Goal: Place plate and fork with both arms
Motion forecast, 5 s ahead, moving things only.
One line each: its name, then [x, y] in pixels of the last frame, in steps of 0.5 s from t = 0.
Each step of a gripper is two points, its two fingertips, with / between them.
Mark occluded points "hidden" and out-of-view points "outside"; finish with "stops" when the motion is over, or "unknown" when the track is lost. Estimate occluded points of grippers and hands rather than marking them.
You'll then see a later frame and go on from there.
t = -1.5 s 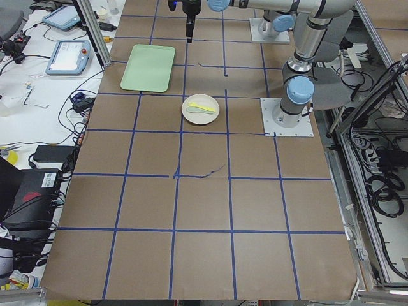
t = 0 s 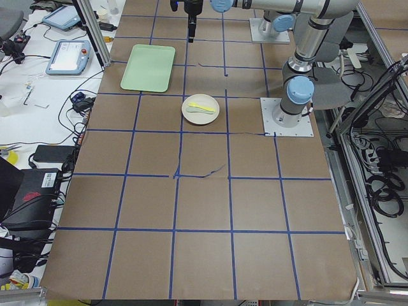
cream round plate: [201, 109] [201, 109] [201, 109] [201, 109] [201, 109] [199, 107] [192, 100] [185, 93] [168, 79] [155, 70] [152, 69]
yellow plastic fork: [201, 106] [201, 106] [201, 106] [201, 106] [201, 106] [200, 104] [193, 98] [186, 91] hidden hidden hidden
pale green spoon: [200, 111] [200, 111] [200, 111] [200, 111] [200, 111] [198, 109] [191, 102] [185, 95] hidden hidden hidden
robot's left gripper: [191, 43]/[191, 31] [191, 44]/[191, 31] [191, 57]/[191, 44] [192, 101]/[193, 87] [199, 123]/[200, 109] [201, 128]/[202, 119] [201, 126]/[201, 125] [185, 110]/[186, 109] [164, 90]/[164, 89] [152, 80]/[152, 79] [150, 80]/[150, 79]

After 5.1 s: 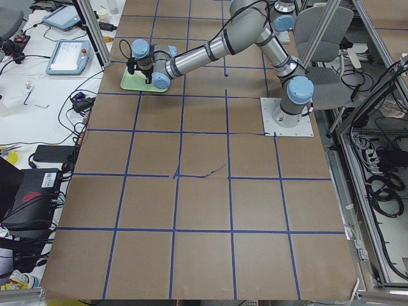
robot's left gripper: [151, 81]/[151, 79] [153, 88]/[153, 76] [165, 72]/[165, 60] [188, 53]/[187, 41] [198, 54]/[197, 42] [202, 56]/[201, 44] stops
robot's right gripper: [192, 0]/outside [192, 0]/outside [192, 1]/outside [191, 2]/outside [175, 21]/[176, 11] [157, 44]/[161, 34] [153, 61]/[158, 53] [156, 69]/[159, 62] [157, 71]/[160, 65] [158, 72]/[160, 68] [159, 71]/[160, 69]

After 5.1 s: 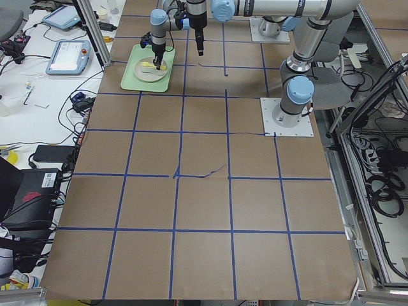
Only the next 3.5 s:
yellow plastic fork: [153, 66] [155, 60] [157, 54] [158, 52] [159, 53] stops
robot's right gripper: [159, 71]/[160, 68] [159, 61]/[160, 59] [163, 53]/[163, 51] [165, 56]/[165, 53] [166, 43]/[167, 34] [180, 11]/[181, 2] outside outside

